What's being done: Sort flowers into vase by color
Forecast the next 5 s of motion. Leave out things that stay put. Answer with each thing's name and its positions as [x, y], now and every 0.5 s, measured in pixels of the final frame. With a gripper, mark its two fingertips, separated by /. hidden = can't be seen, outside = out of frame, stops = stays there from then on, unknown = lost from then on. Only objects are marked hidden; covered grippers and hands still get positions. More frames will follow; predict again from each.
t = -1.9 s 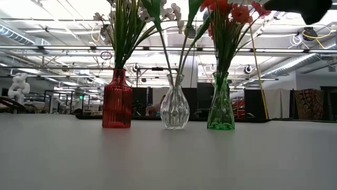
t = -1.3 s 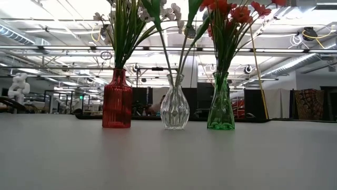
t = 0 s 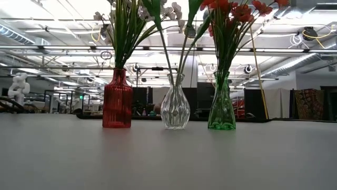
robot's left gripper: outside outside [255, 22]/[268, 22] [263, 11]/[265, 11] [226, 16]/[227, 16] outside outside outside outside outside outside

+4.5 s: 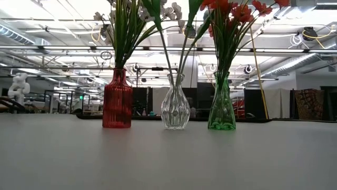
robot's right gripper: outside outside outside outside outside outside [237, 12]/[237, 13] [227, 22]/[229, 25] [243, 8]/[245, 21] outside/[275, 12] [299, 2]/[298, 3]

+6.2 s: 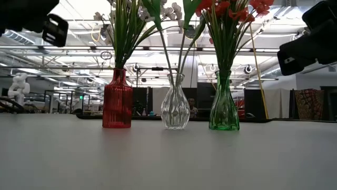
robot's left gripper: outside [64, 14]/[63, 14] [65, 15]/[65, 15] [59, 20]/[59, 20] [61, 29]/[61, 29] [76, 38]/[76, 38] [77, 39]/[77, 39] [80, 42]/[80, 42] [80, 41]/[80, 41] [82, 42]/[81, 42] [82, 42]/[82, 42]
robot's right gripper: [281, 47]/[281, 47] [284, 45]/[284, 45] [278, 40]/[278, 40] [272, 43]/[272, 43] [277, 41]/[277, 41] [268, 47]/[268, 47] [268, 48]/[268, 48] [267, 51]/[267, 51] [273, 42]/[273, 42] stops

